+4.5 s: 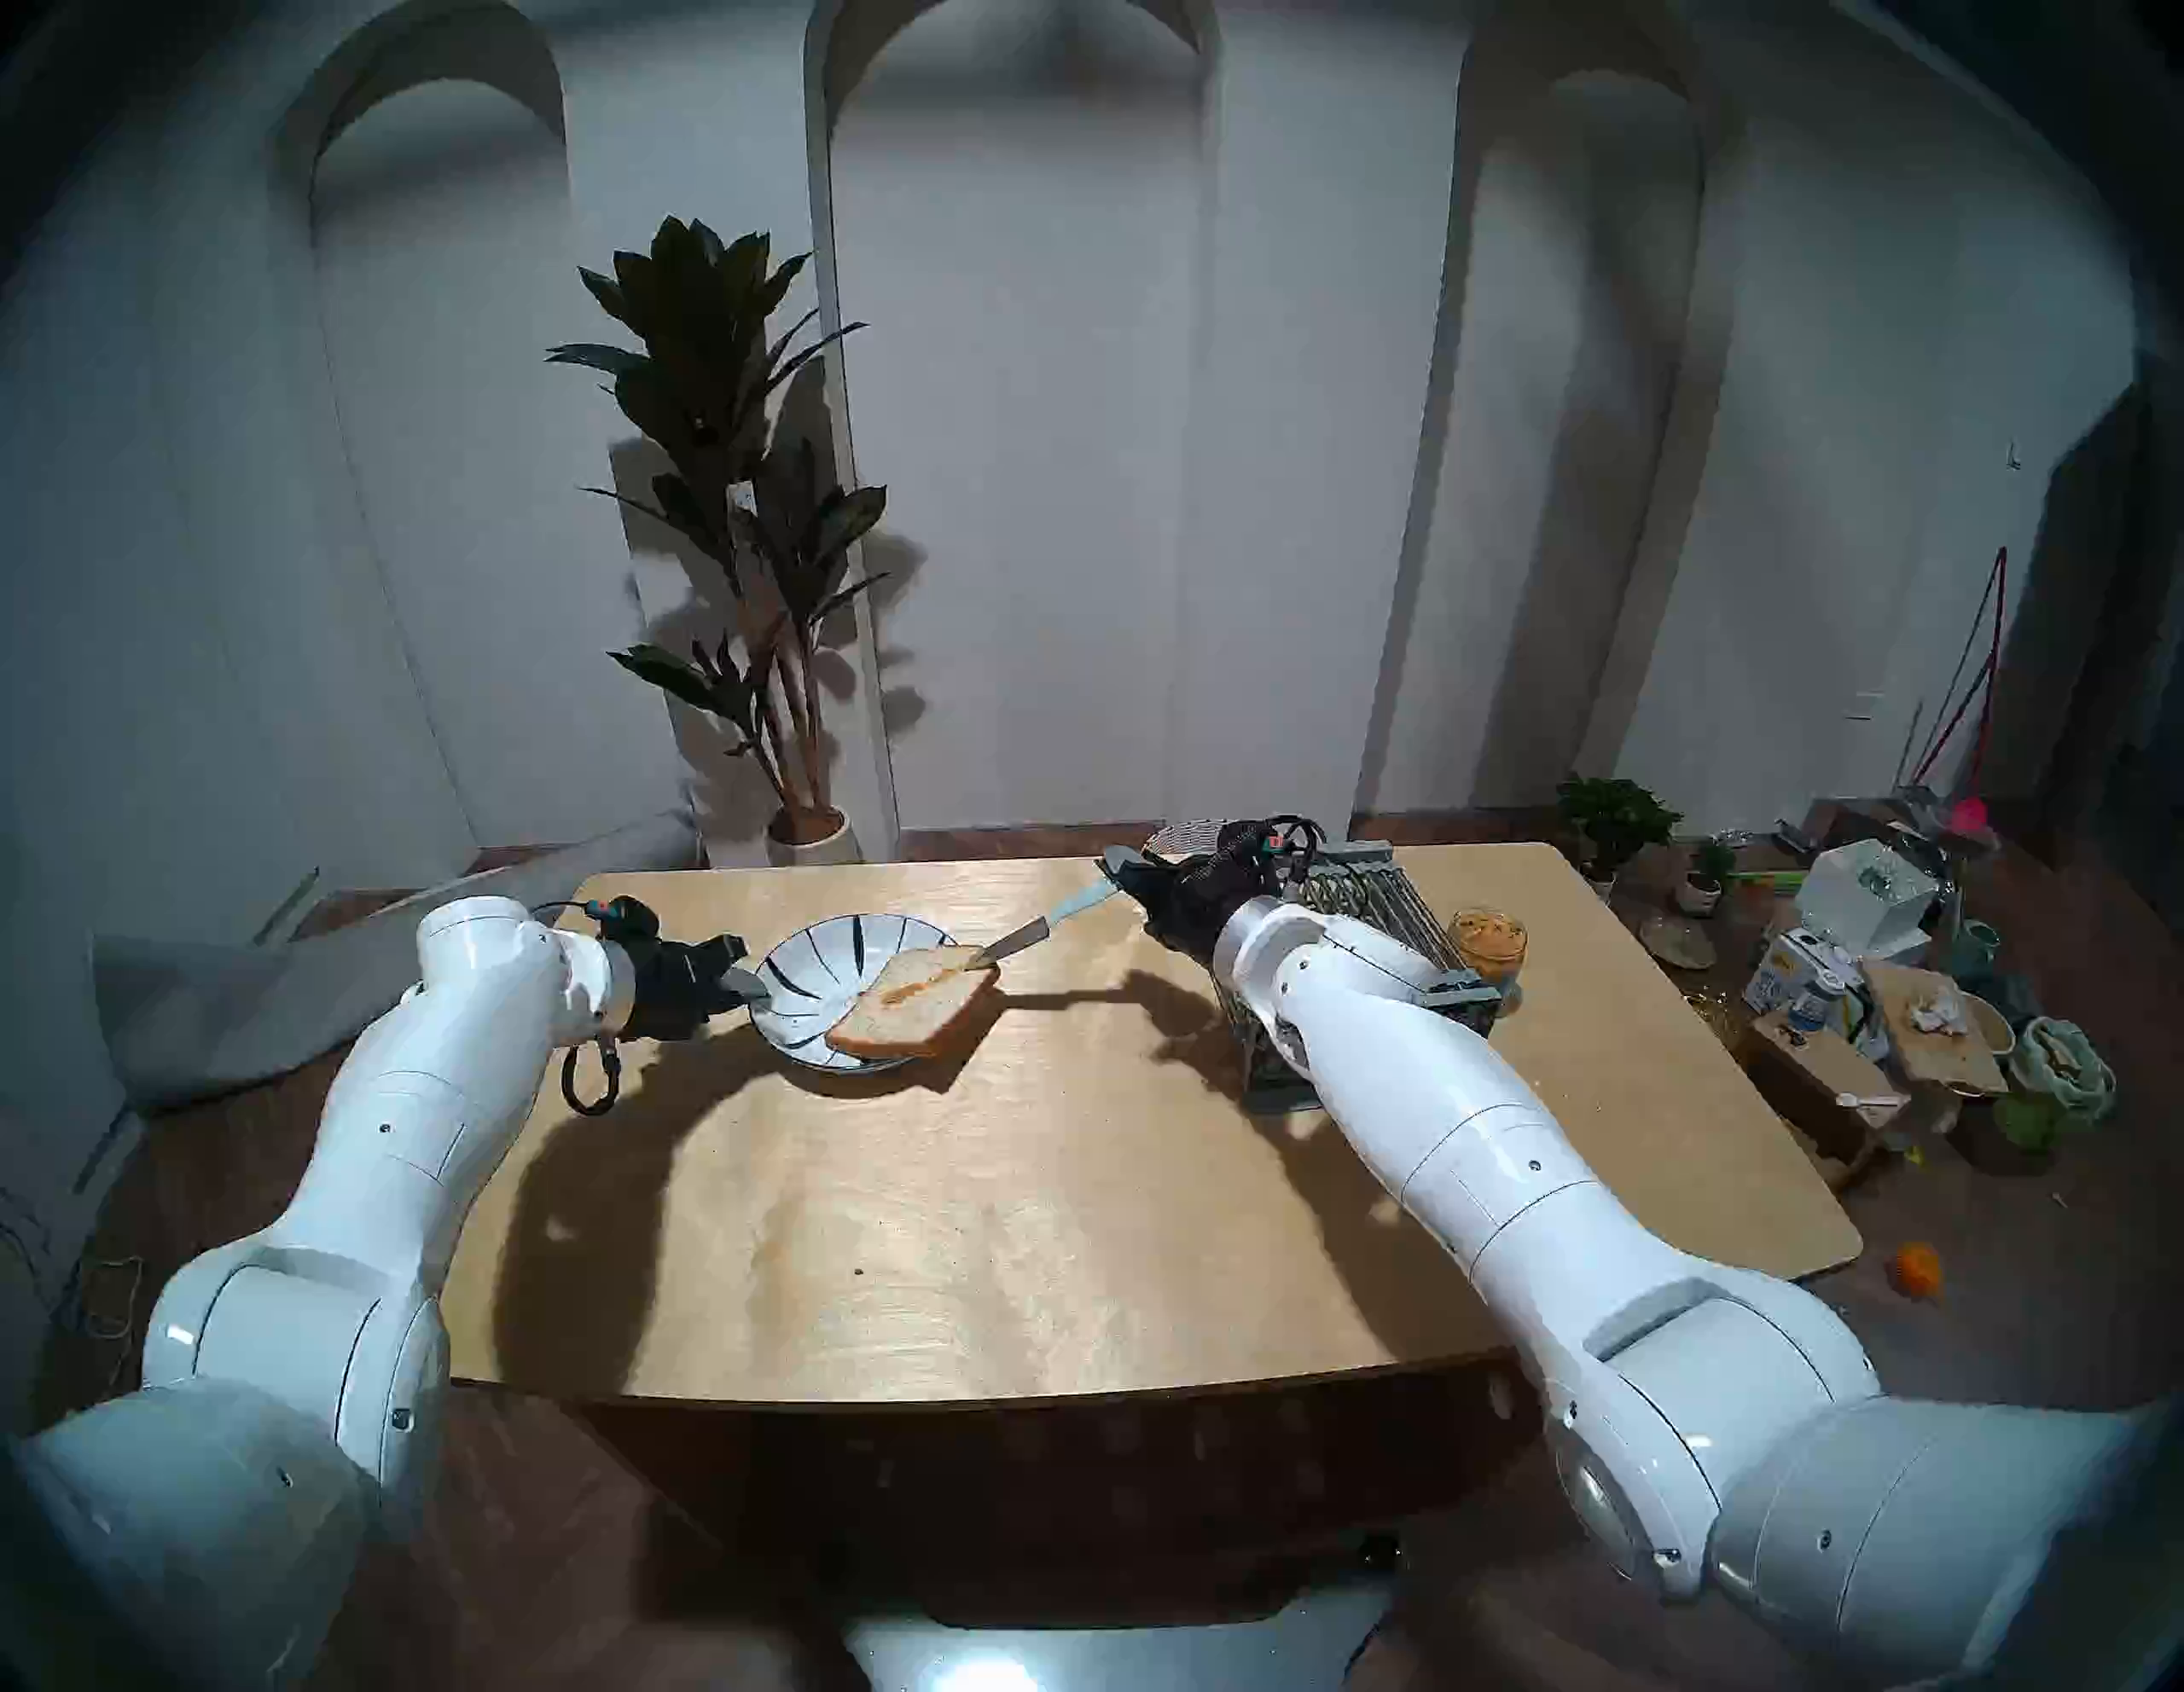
knife with light blue handle: (1037, 925) (1052, 899) (1101, 818) (1160, 723) (1263, 781) (1355, 798) (1390, 822) (1426, 847) (1443, 880) (1423, 887) (1396, 907)
robot's left gripper: (761, 987)/(763, 986) (757, 971)/(764, 965) (695, 909)/(749, 866) (637, 767)/(684, 721) (603, 783)/(646, 737) (616, 793)/(656, 750) (634, 786)/(674, 748) (614, 766)/(661, 738) (565, 782)/(631, 761) (619, 812)/(689, 789) (656, 840)/(719, 811)
robot's right gripper: (1100, 847)/(1098, 846) (1109, 816)/(1108, 815) (1122, 772)/(1120, 771) (1211, 634)/(1209, 634) (1311, 684)/(1309, 684) (1400, 709)/(1397, 709) (1447, 760)/(1444, 760) (1487, 773)/(1485, 774) (1509, 819)/(1506, 819) (1486, 827)/(1483, 827) (1460, 842)/(1457, 842)

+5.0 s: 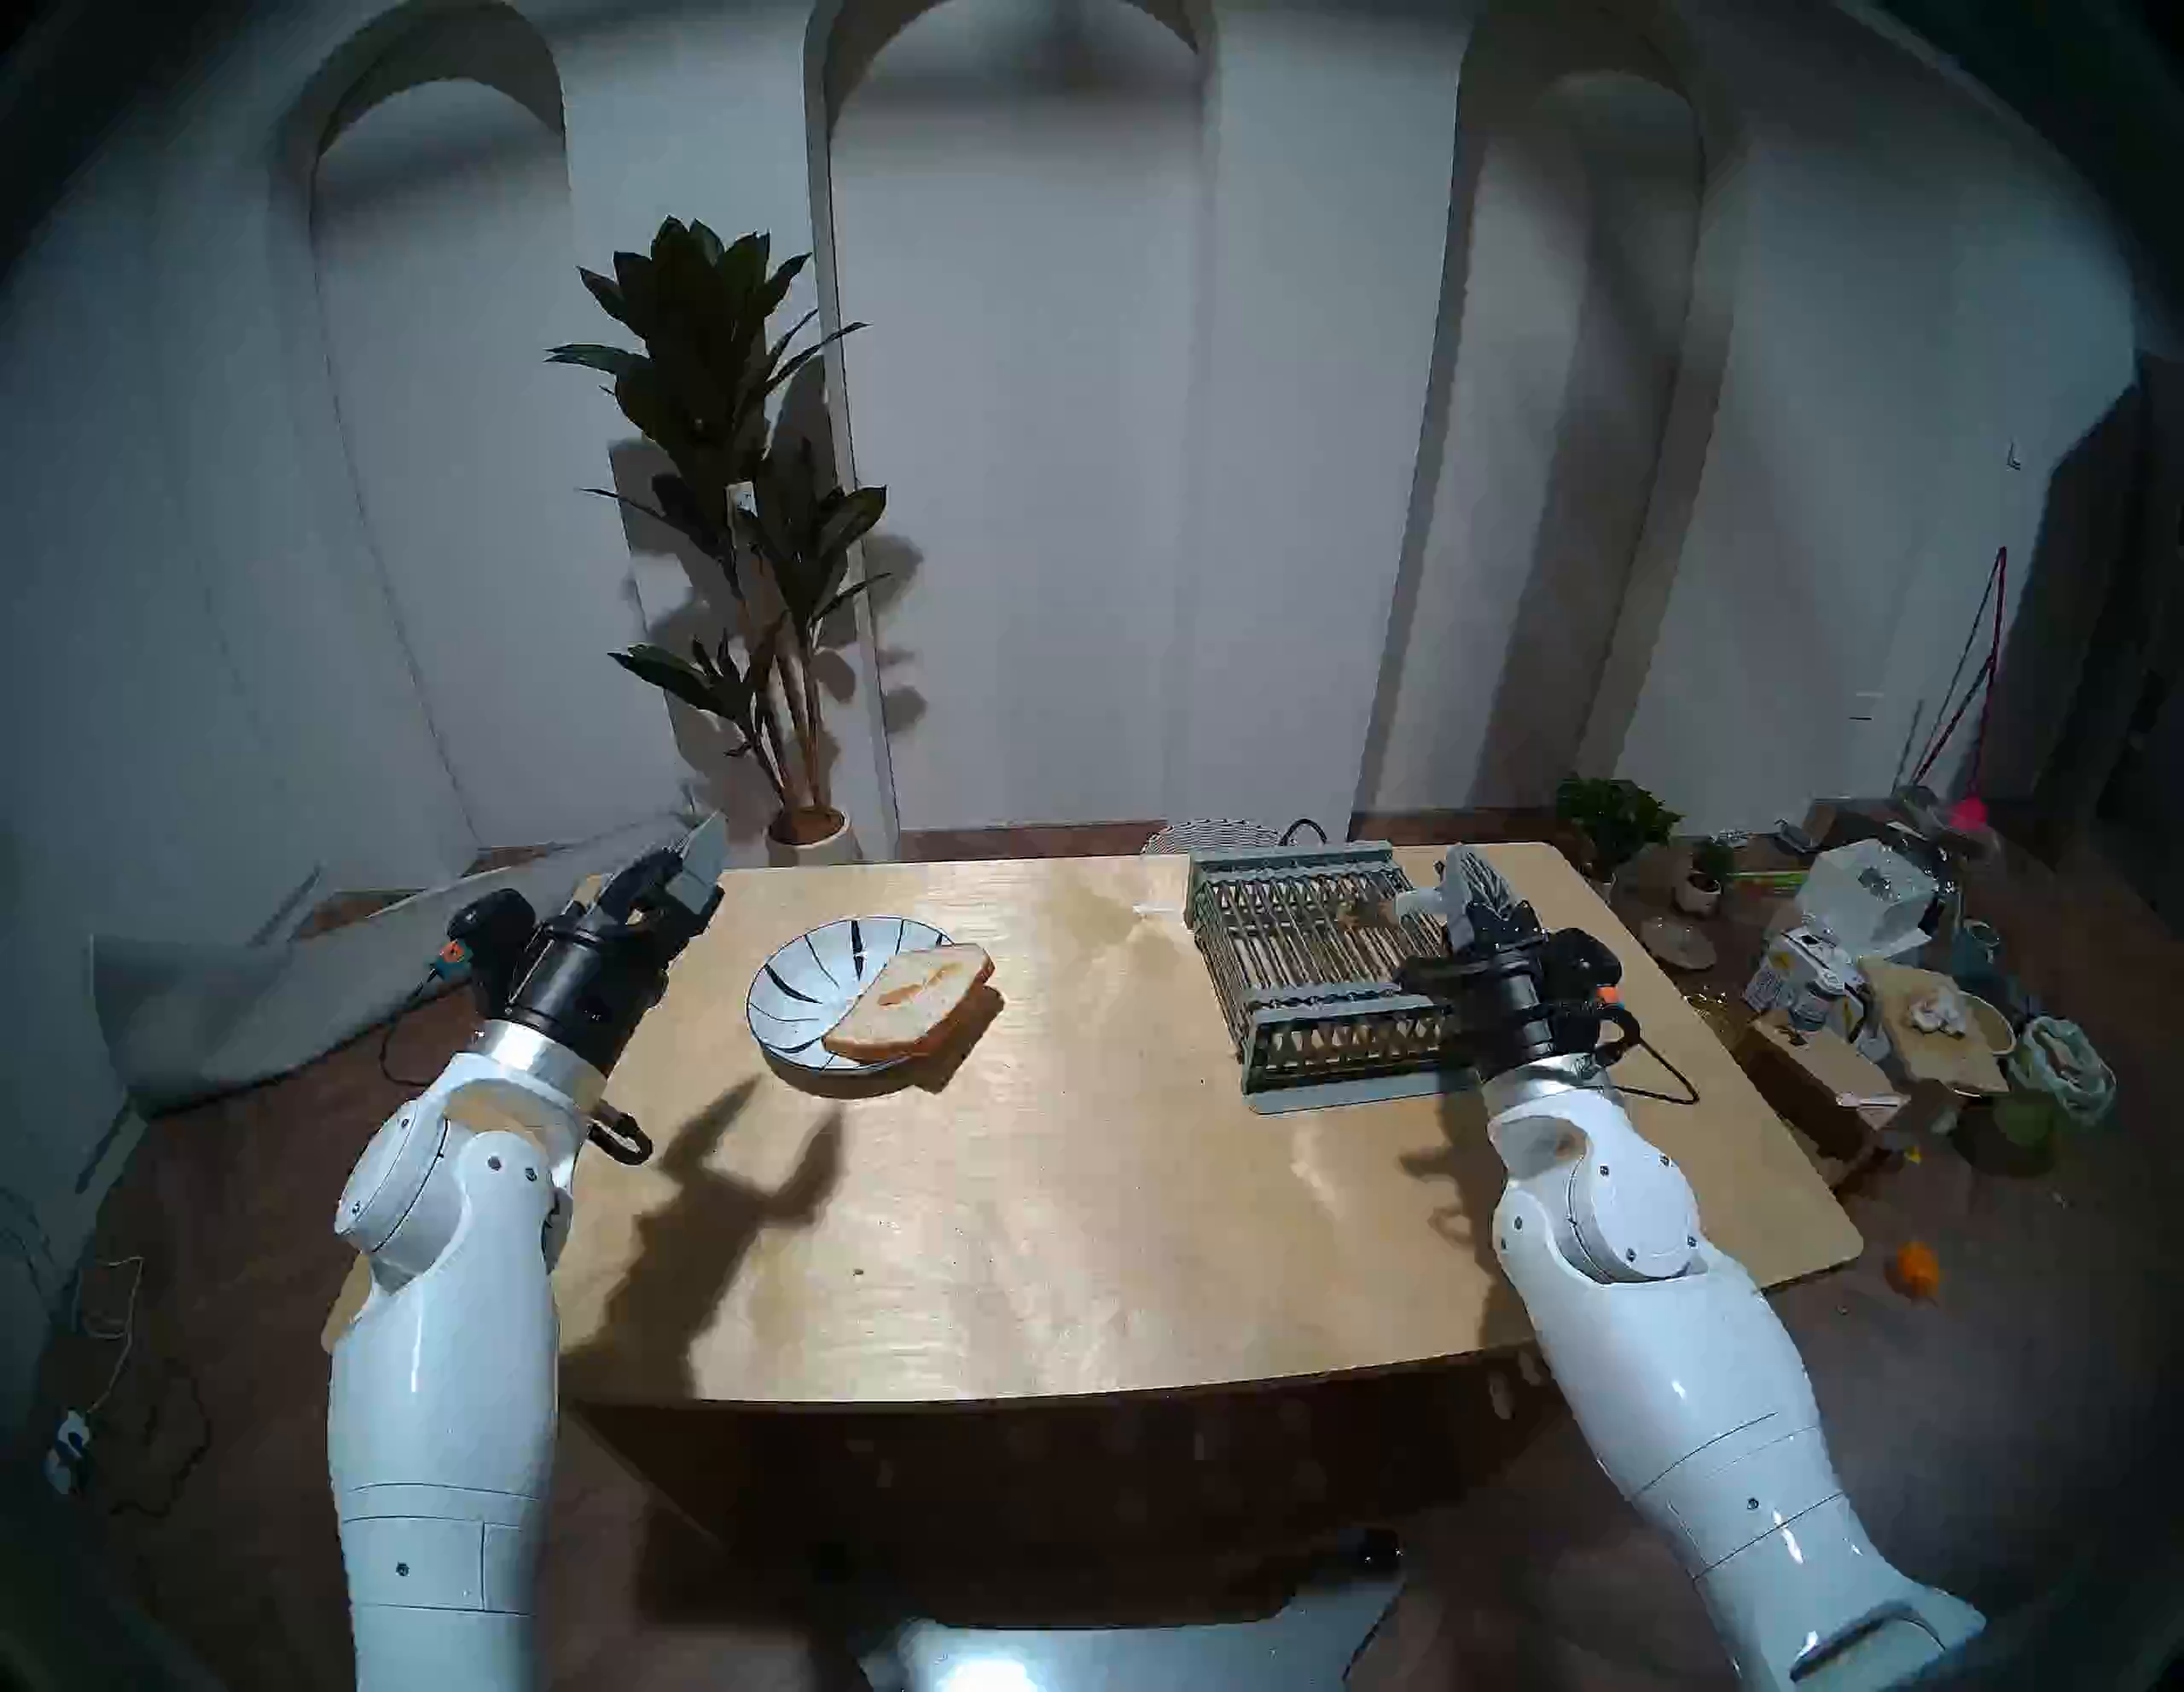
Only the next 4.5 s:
knife with light blue handle: (1396, 907) (1373, 939) (1360, 970) (1351, 974) stops
robot's left gripper: (656, 840)/(719, 811) (660, 843)/(721, 815) (661, 844)/(722, 815) (664, 847)/(725, 818) (673, 849)/(733, 820) (675, 849)/(734, 820) (673, 842)/(731, 813) (713, 848)/(770, 822) (693, 851)/(779, 850) (628, 832)/(727, 838)
robot's right gripper: (1460, 842)/(1457, 842) (1433, 874)/(1430, 874) (1407, 903)/(1405, 904) (1412, 904)/(1410, 905) (1406, 918)/(1403, 918) (1436, 904)/(1368, 909) (1458, 845)/(1367, 850) (1465, 739)/(1374, 730) (1410, 755)/(1320, 745) (1391, 763)/(1302, 753)

